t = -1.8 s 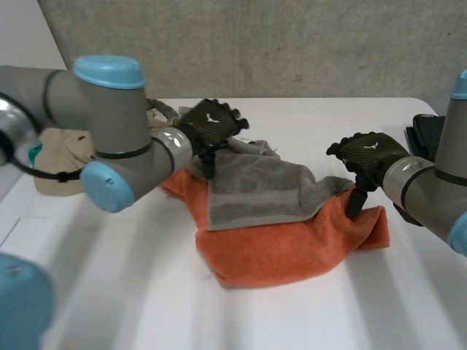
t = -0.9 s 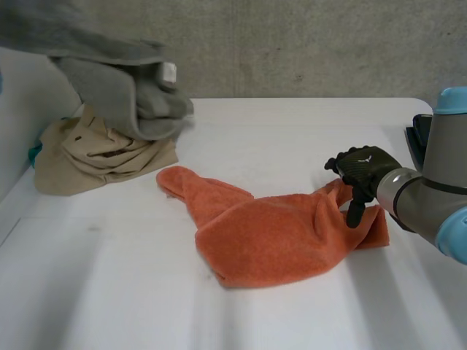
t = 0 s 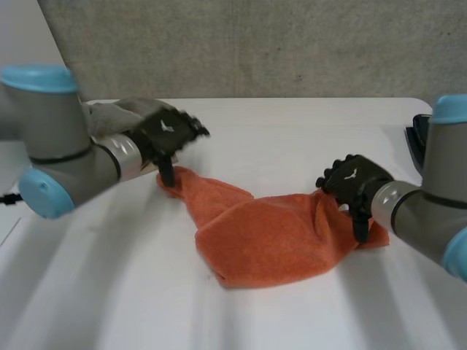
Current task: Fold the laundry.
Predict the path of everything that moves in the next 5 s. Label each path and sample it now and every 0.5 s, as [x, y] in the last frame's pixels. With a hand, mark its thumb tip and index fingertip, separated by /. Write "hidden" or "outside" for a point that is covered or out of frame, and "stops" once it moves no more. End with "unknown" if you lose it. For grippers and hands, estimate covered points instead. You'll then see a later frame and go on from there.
orange towel: [277, 227] [298, 131] [280, 166] [266, 195] [266, 199] [265, 198] [244, 110] [220, 110] [215, 157] [217, 171] [248, 192]
left robot hand: [169, 184]/[207, 133] [182, 220]/[219, 176] [180, 206]/[202, 174] [174, 194]/[188, 162] [179, 204]/[205, 155] [211, 206]/[231, 176] outside [186, 209]/[213, 177] [174, 199]/[200, 166] [154, 181]/[178, 148] [166, 201]/[198, 153]
right robot hand: [361, 239]/[318, 184] [349, 62]/[341, 31] [363, 129]/[354, 102] [378, 186]/[363, 154] [376, 198]/[344, 142] [339, 190]/[317, 157] [359, 85]/[349, 71] [352, 120]/[332, 79] [323, 181]/[298, 133] [309, 171]/[287, 144] [342, 198]/[311, 158]

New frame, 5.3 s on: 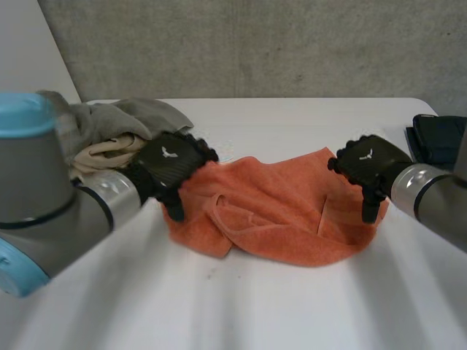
orange towel: [271, 206] [273, 206] [278, 205] [282, 174] [284, 80] [266, 184] [266, 184] [274, 165] [282, 101] [257, 91] [228, 122]
left robot hand: [178, 218]/[216, 159] [148, 230]/[183, 180] [162, 233]/[194, 190] [183, 194]/[200, 171] [152, 104]/[161, 73] [157, 238]/[176, 203] [161, 220]/[190, 187] [136, 152]/[154, 129] outside outside [137, 136]/[154, 101]
right robot hand: [369, 219]/[331, 167] [364, 207]/[327, 182] [382, 174]/[368, 159] [424, 156]/[410, 139] [434, 78]/[432, 58] [399, 210]/[389, 193] [401, 207]/[390, 190] [455, 157]/[443, 136] outside outside [406, 169]/[396, 128]

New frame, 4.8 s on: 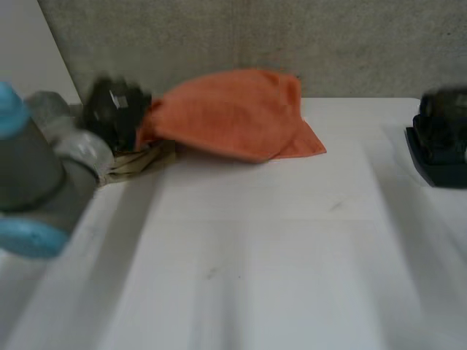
orange towel: [228, 119] [229, 126] [203, 171] [223, 225] [231, 246] [239, 161] [248, 122] [253, 146] [258, 169] [264, 190] [271, 209]
left robot hand: [133, 146]/[147, 115] [144, 122]/[165, 80] [150, 10]/[166, 1] [161, 98]/[190, 35] [187, 205]/[219, 145] [171, 105]/[190, 82] [153, 58]/[166, 46] [154, 129]/[167, 112] [155, 199]/[169, 179] [143, 243]/[162, 219] [122, 268]/[149, 241]
right robot hand: [431, 155]/[419, 125] [370, 190]/[360, 131] [290, 203]/[296, 151] [308, 220]/[297, 170] [296, 233]/[279, 198] [326, 117]/[318, 93] [355, 76]/[351, 54] [359, 133]/[353, 113] [363, 191]/[355, 173] [385, 226]/[373, 210] [421, 246]/[403, 232]

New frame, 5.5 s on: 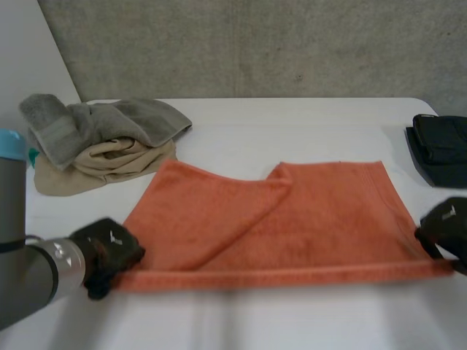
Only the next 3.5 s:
orange towel: [277, 227] [275, 107] [267, 83] [269, 179] [274, 222] [263, 194] [277, 15] [277, 139]
left robot hand: [101, 294]/[136, 262] outside [97, 69]/[108, 45] [103, 230]/[130, 195] [110, 260]/[140, 225] [135, 169]/[150, 147] outside [139, 255]/[158, 230]
right robot hand: [456, 267]/[433, 254] outside [455, 85]/[449, 61] [463, 206]/[456, 190] [466, 250]/[458, 236] [412, 160]/[399, 142] outside [462, 230]/[446, 217]

